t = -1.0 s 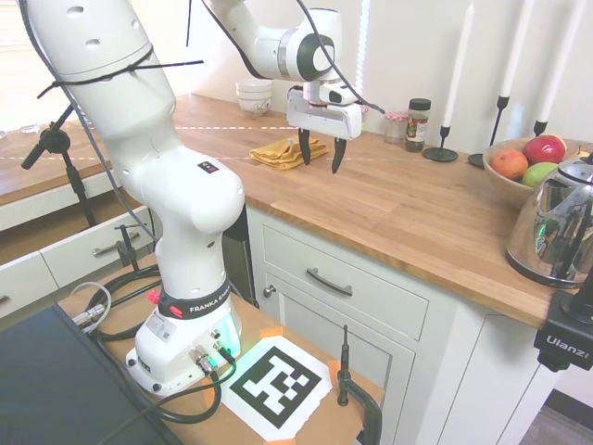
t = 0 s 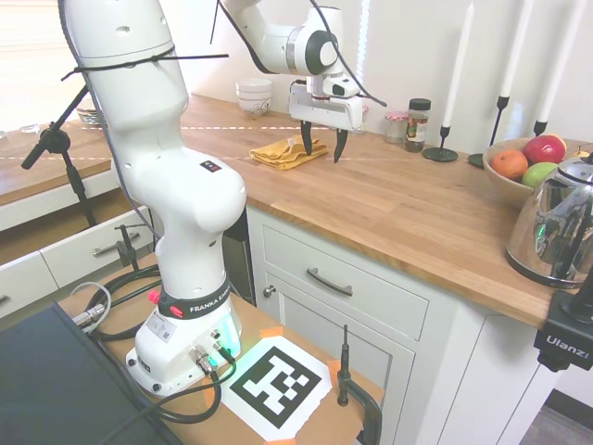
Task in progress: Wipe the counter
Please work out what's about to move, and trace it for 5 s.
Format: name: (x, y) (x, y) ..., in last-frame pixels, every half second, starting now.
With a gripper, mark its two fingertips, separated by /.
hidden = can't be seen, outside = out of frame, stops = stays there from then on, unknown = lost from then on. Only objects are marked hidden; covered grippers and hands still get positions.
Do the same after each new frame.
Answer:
yellow folded cloth: (289, 152) (289, 152) (289, 152) (289, 152) (289, 152) (290, 152) (294, 152) (296, 152) (302, 152) (328, 158) (358, 166)
robot gripper: (309, 155)/(335, 162) (297, 147)/(323, 151) (285, 139)/(311, 141) (279, 142)/(303, 141) (283, 148)/(306, 147) (284, 148)/(305, 147) (289, 145)/(303, 145) (293, 144)/(301, 144) (299, 144)/(306, 144) (325, 149)/(333, 150) (356, 156)/(364, 157)

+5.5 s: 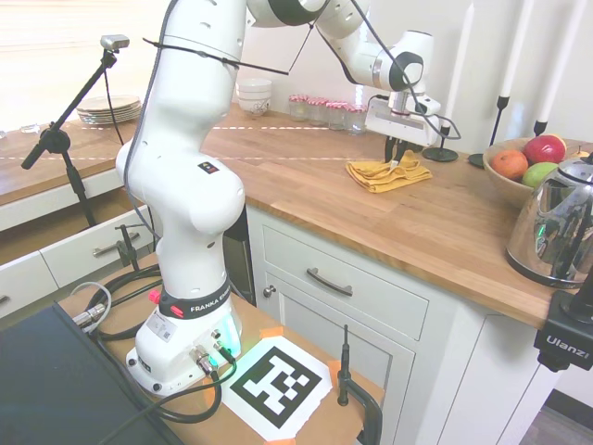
yellow folded cloth: (389, 173) (394, 175) (399, 177) (373, 168) (342, 160) (314, 155) (300, 152) (294, 150) (291, 151) (287, 150) (282, 149)
robot gripper: (387, 163)/(396, 165) (392, 165)/(401, 167) (397, 167)/(407, 169) (371, 159)/(380, 160) (340, 152)/(349, 152) (311, 146)/(319, 146) (296, 144)/(304, 144) (290, 143)/(298, 143) (287, 144)/(297, 144) (281, 145)/(298, 145) (275, 146)/(297, 145)

